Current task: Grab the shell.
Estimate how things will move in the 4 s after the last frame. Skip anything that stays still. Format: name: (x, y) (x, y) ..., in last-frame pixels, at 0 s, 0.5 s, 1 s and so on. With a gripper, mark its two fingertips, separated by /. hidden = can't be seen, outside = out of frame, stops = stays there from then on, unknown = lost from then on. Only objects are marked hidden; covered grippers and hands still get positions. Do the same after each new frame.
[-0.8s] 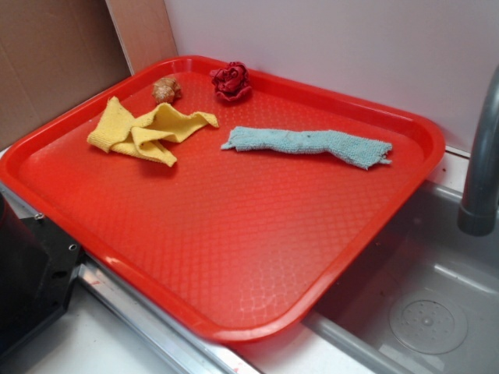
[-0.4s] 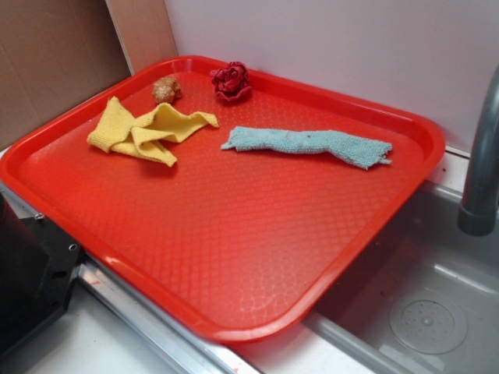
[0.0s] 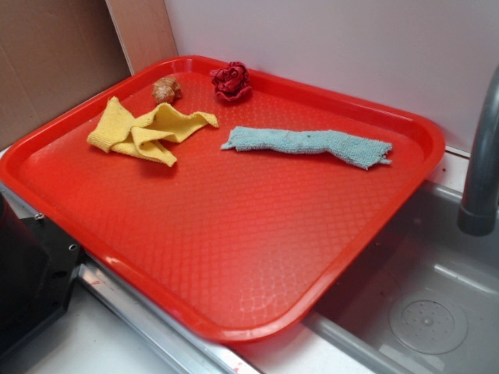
brown spiral seashell: (166, 90) (166, 90) (166, 90) (166, 90) (166, 90) (165, 89) (157, 90) (152, 46) (149, 17)
robot's right gripper: outside (64, 3)/outside (101, 22)/(162, 11) (121, 58)/(174, 50) (137, 87)/(185, 78) (143, 104)/(188, 95) (146, 100)/(182, 92) (139, 61)/(179, 59) (144, 30)/(190, 29)

